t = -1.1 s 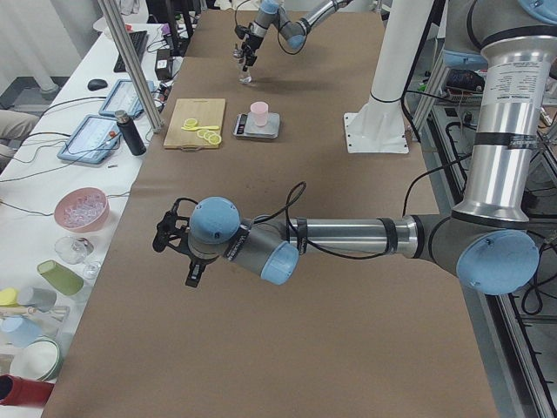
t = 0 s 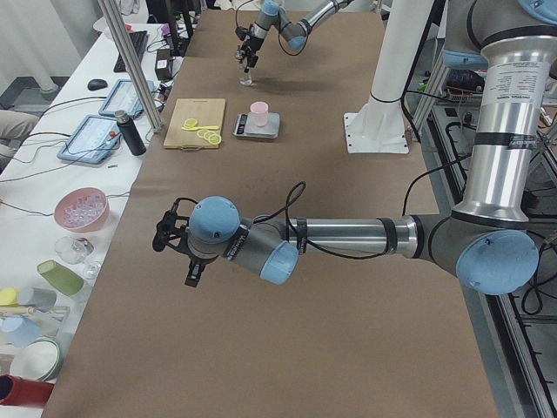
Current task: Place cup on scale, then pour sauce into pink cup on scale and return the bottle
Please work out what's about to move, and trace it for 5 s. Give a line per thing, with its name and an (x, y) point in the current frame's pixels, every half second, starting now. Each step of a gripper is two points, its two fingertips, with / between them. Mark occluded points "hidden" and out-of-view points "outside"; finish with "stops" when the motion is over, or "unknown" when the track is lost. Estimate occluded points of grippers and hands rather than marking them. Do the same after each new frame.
robot's left gripper: (193, 276)/(205, 244) (193, 276)/(205, 244) (193, 275)/(205, 244) (192, 274)/(204, 242) (192, 273)/(204, 241) (191, 272)/(203, 240) (190, 276)/(202, 244) (196, 295)/(209, 262) (195, 298)/(210, 265) (195, 296)/(210, 263) (189, 318)/(205, 284)
robot's right gripper: (246, 74)/(241, 66) (248, 73)/(242, 64) (254, 69)/(248, 60) (260, 63)/(254, 55) (271, 54)/(265, 46) (268, 26)/(264, 20) (265, 12)/(262, 6) (263, 3)/outside outside outside (263, 2)/outside

